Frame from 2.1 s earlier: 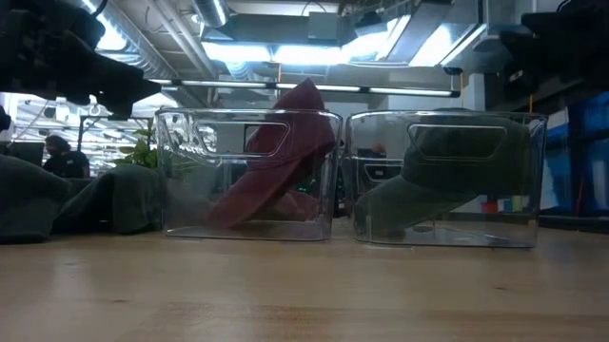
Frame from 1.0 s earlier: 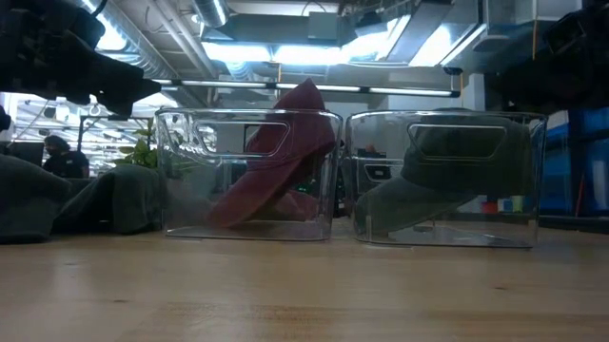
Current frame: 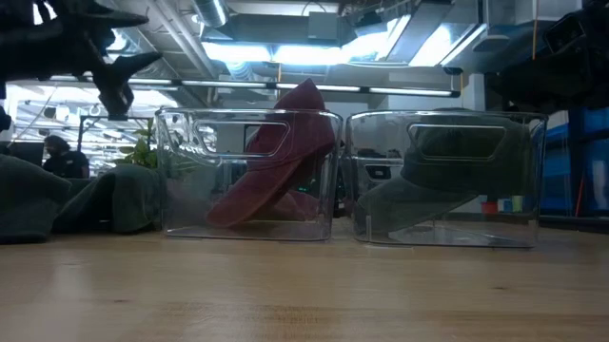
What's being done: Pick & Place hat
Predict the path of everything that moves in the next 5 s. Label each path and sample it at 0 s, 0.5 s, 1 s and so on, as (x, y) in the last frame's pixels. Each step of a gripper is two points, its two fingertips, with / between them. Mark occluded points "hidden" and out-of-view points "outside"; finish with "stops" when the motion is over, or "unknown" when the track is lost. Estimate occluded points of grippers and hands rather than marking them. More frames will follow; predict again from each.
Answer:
dark green cap: (10, 199) (10, 199) (10, 199) (10, 199) (10, 199) (10, 199) (10, 200) (10, 200) (10, 200) (5, 197) (2, 138)
robot's left gripper: (163, 54)/(150, 24) (143, 15)/outside (139, 11)/outside outside outside (29, 162)/outside (45, 204)/outside (20, 204)/outside (4, 228)/outside outside outside

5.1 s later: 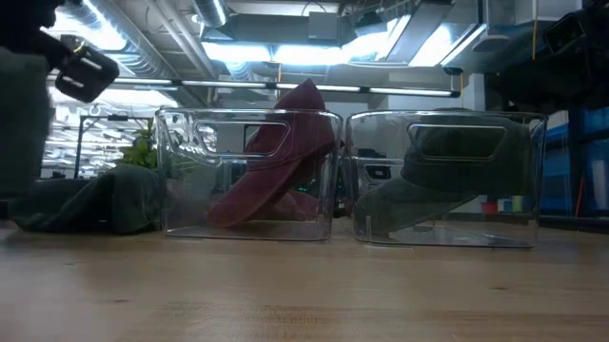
dark green cap: (2, 123) (12, 76) (22, 39) (35, 45) (73, 41) (206, 9) (322, 14) (357, 22) (391, 30) (411, 52) (414, 86)
robot's left gripper: outside (6, 29)/outside outside outside outside outside outside outside outside outside (375, 19)/(372, 23)

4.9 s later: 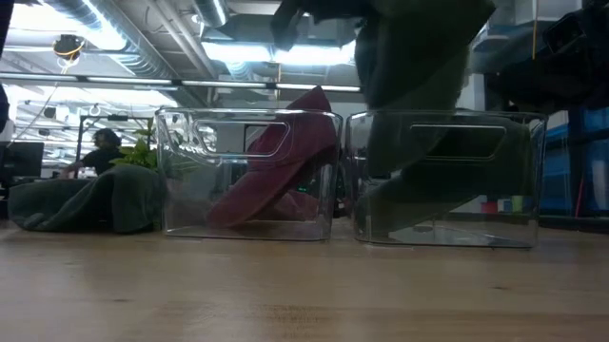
dark green cap: (419, 76) (409, 106) (424, 112) (441, 127) (447, 134) stops
robot's left gripper: (381, 7)/(379, 11) (367, 56)/(364, 60) (404, 46)/(401, 50) (439, 69)/(437, 74) (442, 76)/(439, 87) (440, 41)/(438, 60) (401, 8)/(402, 20) outside (237, 39)/(218, 27) (139, 81)/(115, 68) (70, 157)/(23, 149)

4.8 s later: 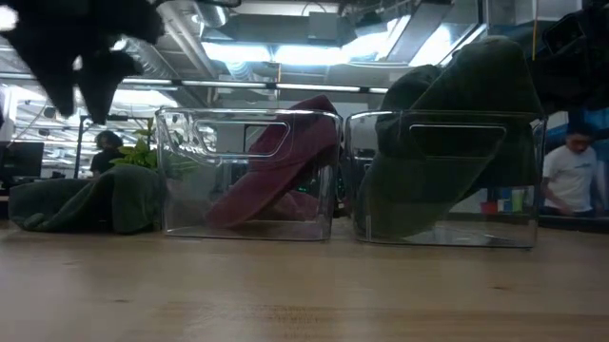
dark green cap: (91, 201) (91, 201) (91, 201) (93, 202) (55, 199) (68, 176) (79, 149) (89, 127) (99, 169) (95, 206) (92, 206)
robot's left gripper: (99, 126)/(66, 119) (68, 181)/(13, 182) (78, 209)/(27, 223) (71, 230)/(23, 245) outside outside (40, 153)/(28, 142) outside (91, 124)/(66, 100) outside (72, 1)/outside

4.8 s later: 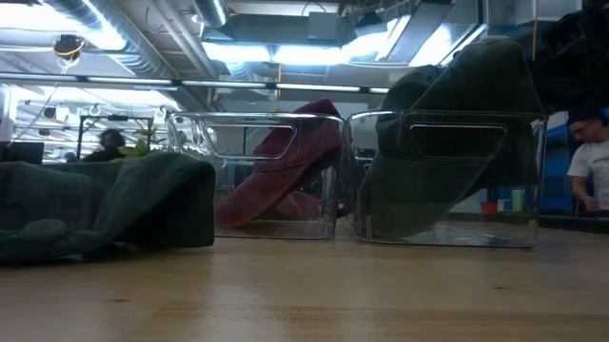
dark green cap: (95, 206) (86, 205) (78, 204) (73, 201) (105, 214) (105, 214) (105, 217) (105, 220) (86, 223) (52, 192) (52, 123)
robot's left gripper: outside (3, 83)/outside outside outside (32, 149)/outside (189, 82)/(142, 109) (187, 173)/(107, 207) (165, 273)/(69, 309) (86, 307)/(58, 314) (67, 195)/(53, 197) (99, 12)/(88, 10)

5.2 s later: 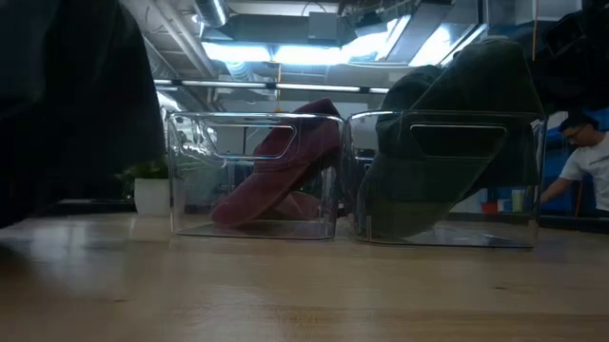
dark green cap: (52, 95) (76, 81) (97, 59) (118, 37) (169, 16) (293, 7) (344, 5) (371, 17) (403, 37) (419, 53) (415, 61)

